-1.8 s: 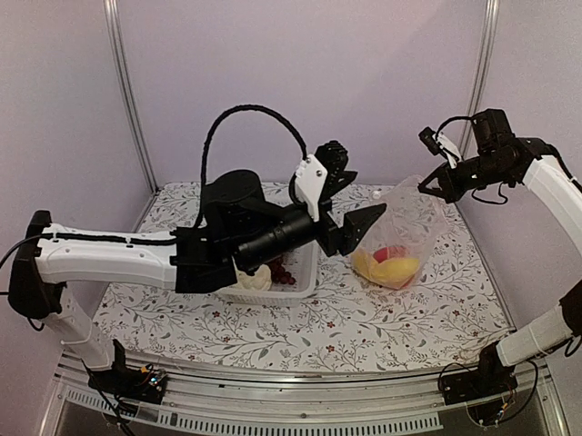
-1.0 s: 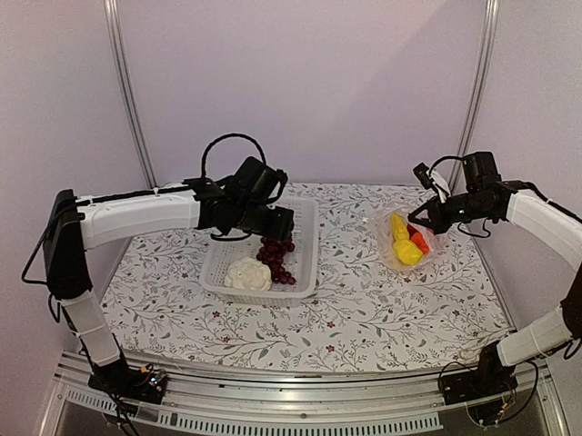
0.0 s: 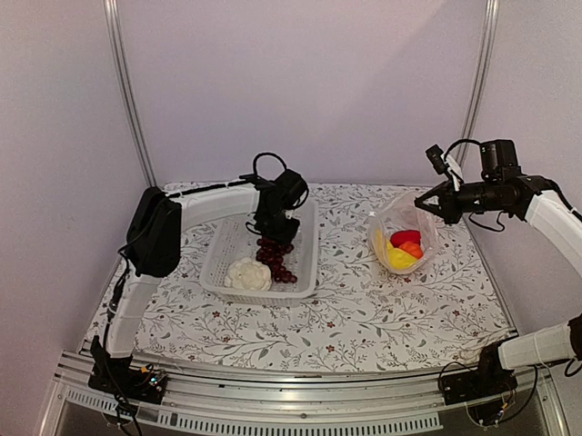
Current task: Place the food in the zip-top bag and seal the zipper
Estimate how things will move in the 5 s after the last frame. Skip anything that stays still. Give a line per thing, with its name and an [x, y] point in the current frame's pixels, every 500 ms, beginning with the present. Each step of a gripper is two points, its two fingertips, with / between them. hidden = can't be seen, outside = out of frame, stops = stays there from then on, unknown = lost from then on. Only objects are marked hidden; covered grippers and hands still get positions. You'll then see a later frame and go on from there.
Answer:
clear zip-top bag: [404, 233] [405, 236] [404, 240] [399, 246] [398, 252] [398, 254] [399, 256] [401, 257] [405, 249] stops
bunch of dark red grapes: [276, 260] [293, 239] [354, 204] [405, 231] [397, 256] [397, 272] [398, 273] hidden hidden hidden [392, 250]
red pepper: [406, 239] [405, 241] [402, 245] hidden hidden [399, 254] [399, 253] [389, 249] hidden hidden [409, 250]
round orange fruit: [410, 251] [409, 254] [408, 258] [405, 262] [404, 266] [406, 265] [406, 264] hidden hidden [412, 282] [411, 272]
yellow mango: [401, 259] [401, 261] [398, 265] [391, 268] [386, 272] hidden hidden hidden hidden [390, 285] [391, 280]
long yellow vegetable: [381, 245] [381, 248] [380, 253] [373, 257] [366, 259] [362, 260] hidden [362, 258] hidden [374, 282] [371, 265]
robot's left gripper: [277, 237]/[285, 241] [273, 185]/[279, 186] [344, 160]/[348, 162] [413, 190]/[416, 193] [406, 193]/[409, 196] [400, 187]/[426, 218] [421, 258]/[428, 289] [410, 294]/[412, 304] [412, 247]/[412, 249] [406, 210]/[418, 239] [325, 229]/[356, 262]
robot's right gripper: [416, 203]/[416, 203] [418, 205]/[418, 205] [412, 211]/[412, 211] [411, 207]/[411, 207] [411, 210]/[411, 210] [407, 210]/[407, 210] [409, 214]/[409, 214] [409, 222]/[409, 222] [416, 199]/[416, 199] [420, 192]/[420, 192] [420, 208]/[420, 208]

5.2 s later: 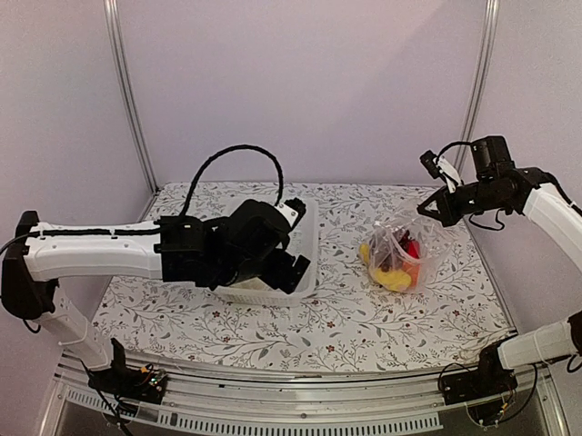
bunch of dark red grapes: [392, 250] [392, 250] [392, 250] [392, 250] [392, 250] [393, 253] [396, 259] [397, 263] hidden [397, 265] hidden
white cauliflower: [248, 275] [248, 275] [247, 275] [248, 275] [265, 253] [320, 212] [393, 205] [429, 219] [429, 230] [415, 232] [406, 241]
red pepper: [409, 250] [409, 250] [409, 250] [409, 250] [409, 250] [410, 257] [410, 266] [410, 271] [410, 274] [409, 276] [409, 279]
round orange fruit: [410, 267] [410, 267] [410, 267] [410, 267] [410, 267] [410, 274] [410, 287] stops
yellow mango: [392, 278] [392, 278] [392, 278] [392, 278] [392, 279] [390, 283] [388, 290] stops
long yellow vegetable: [369, 257] [369, 257] [369, 257] [369, 257] [369, 257] [371, 266] [374, 281] [373, 286] stops
robot's left gripper: [270, 242]/[307, 267] [228, 255]/[262, 272] [236, 264]/[269, 282] [242, 265]/[265, 279] [253, 244]/[275, 255] [310, 195]/[333, 212] [381, 177]/[401, 207] [428, 213]/[442, 245] [411, 213]/[427, 239] [405, 214]/[425, 243] [395, 230]/[414, 259]

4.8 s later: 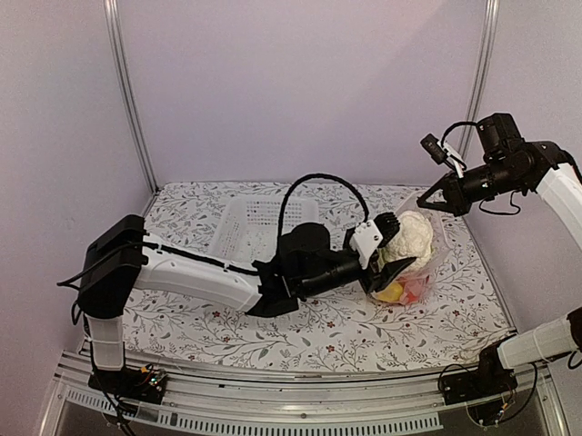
clear zip-top bag: [410, 252] [410, 251] [410, 253] [411, 271] [412, 287] [407, 293] [407, 293] [411, 285] [409, 279] stops
bunch of dark red grapes: hidden hidden hidden [378, 285] [379, 304] [377, 312] [376, 312] [376, 303] [376, 296] [374, 290] [373, 287]
white cauliflower: [406, 241] [405, 242] [401, 265] [408, 284] [414, 300] [416, 305] [416, 304] [418, 295] [416, 291] [413, 289] [410, 287]
round orange fruit: [412, 289] [414, 286] [413, 288] [410, 311] hidden hidden hidden [416, 332] [414, 325] [408, 321] [404, 320]
yellow mango: [388, 291] [389, 287] [388, 288] [391, 311] [395, 333] [393, 341] [394, 340] [395, 333] [393, 326] [387, 321] [384, 317]
long yellow vegetable: [376, 287] [377, 284] [377, 286] [370, 302] [373, 327] [369, 334] [368, 334] [367, 326] [366, 321] [364, 314] [362, 310]
robot's left gripper: [396, 230]/[413, 257] [390, 215]/[420, 248] [390, 206]/[419, 248] [345, 251]/[365, 291] [364, 273]/[378, 306] [376, 254]/[385, 271] [384, 253]/[388, 259] [387, 247]/[388, 250] [387, 235]/[388, 237] [391, 224]/[393, 226] [385, 220]/[387, 222]
robot's right gripper: [419, 204]/[419, 204] [418, 204]/[418, 204] [419, 205]/[419, 205] [424, 218]/[424, 218] [421, 229]/[421, 229] [416, 228]/[416, 228] [416, 226]/[417, 223] [431, 215]/[434, 204] [441, 231]/[442, 215] [416, 256]/[415, 239] [397, 253]/[398, 237]

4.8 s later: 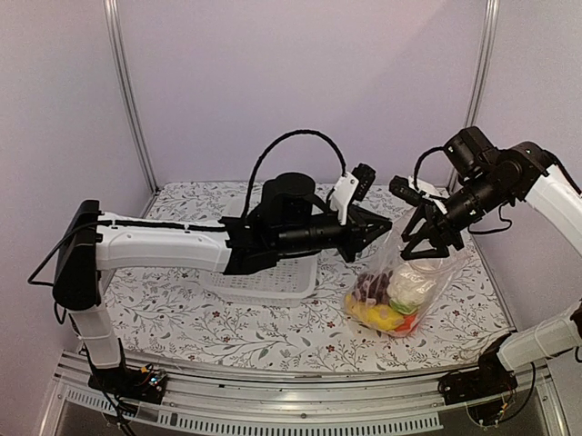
clear zip-top bag: [406, 279] [404, 278] [402, 276] [400, 275] [399, 277] [399, 278] [391, 271] [381, 271] [378, 277] [375, 280] [373, 281]
bunch of dark red grapes: [373, 288] [372, 286] [372, 285] [372, 284] [372, 284] [372, 285] [365, 287] [355, 288] [350, 289] [347, 291] [345, 290]
white cauliflower: [410, 288] [410, 285] [410, 281] [410, 278] [411, 279] [411, 281] [405, 269] [395, 269] [392, 274] [389, 276] [387, 278]
round orange fruit: [404, 321] [404, 319] [405, 317] [406, 316] [406, 316] [406, 318] [407, 309] [398, 310] [393, 314] [391, 315] [386, 317]
yellow mango: [384, 318] [384, 316] [385, 313] [385, 311] [385, 312] [385, 313] [384, 309] [375, 309] [369, 312] [366, 314] [361, 314]
long yellow vegetable: [362, 311] [362, 310] [363, 309] [362, 308] [362, 308] [362, 309] [359, 314] [350, 317] [345, 317] [341, 319] [338, 317]
robot's left gripper: [387, 223]/[389, 225] [381, 220]/[383, 222] [379, 218]/[381, 220] [357, 227]/[369, 241] [362, 221]/[369, 231] [375, 234]/[376, 238] [371, 231]/[371, 231] [365, 230]/[365, 230] [366, 239]/[366, 239] [363, 237]/[363, 237] [360, 235]/[362, 239]
robot's right gripper: [403, 257]/[403, 241] [397, 245]/[396, 227] [393, 234]/[394, 230] [390, 233]/[390, 233] [392, 239]/[392, 239] [393, 240]/[393, 240] [395, 227]/[395, 224] [395, 213]/[392, 193] [370, 226]/[365, 206] [366, 229]/[361, 215] [363, 227]/[362, 224]

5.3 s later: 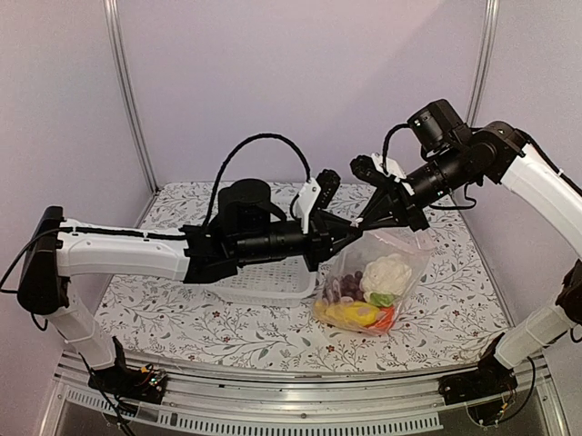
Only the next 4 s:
clear zip-top bag: [373, 281] [372, 281] [351, 281] [346, 282] [345, 282] [345, 282] [359, 264] [365, 222] [354, 271]
bunch of dark red grapes: [345, 288] [343, 288] [326, 294] [318, 300] [317, 300] [315, 301] [332, 285] [343, 217] [337, 243]
white cauliflower: [387, 280] [385, 281] [364, 274] [355, 275] [353, 276] [352, 276] [367, 259] [375, 218] [367, 280]
round orange fruit: [382, 318] [381, 318] [372, 314] [367, 314] [365, 315] [363, 316] [379, 299] [374, 243] [372, 257]
yellow mango: [357, 314] [356, 314] [346, 315] [338, 319] [337, 319] [336, 320] [353, 300] [349, 241] [348, 265]
long yellow vegetable: [336, 315] [336, 315] [323, 325] [317, 331] [316, 331] [315, 331] [330, 317] [336, 237] hidden
robot's left gripper: [360, 231]/[363, 234] [354, 234]/[354, 234] [327, 236]/[327, 236] [309, 239]/[309, 239] [303, 238]/[303, 239] [302, 238]/[302, 238] [340, 203]/[340, 203] [341, 195]/[344, 198] [299, 212]/[318, 237]
robot's right gripper: [360, 227]/[359, 224] [356, 227]/[355, 224] [361, 227]/[361, 224] [386, 229]/[386, 227] [401, 230]/[401, 228] [405, 231]/[405, 229] [420, 204]/[420, 202] [430, 209]/[431, 206] [434, 247]/[438, 226]

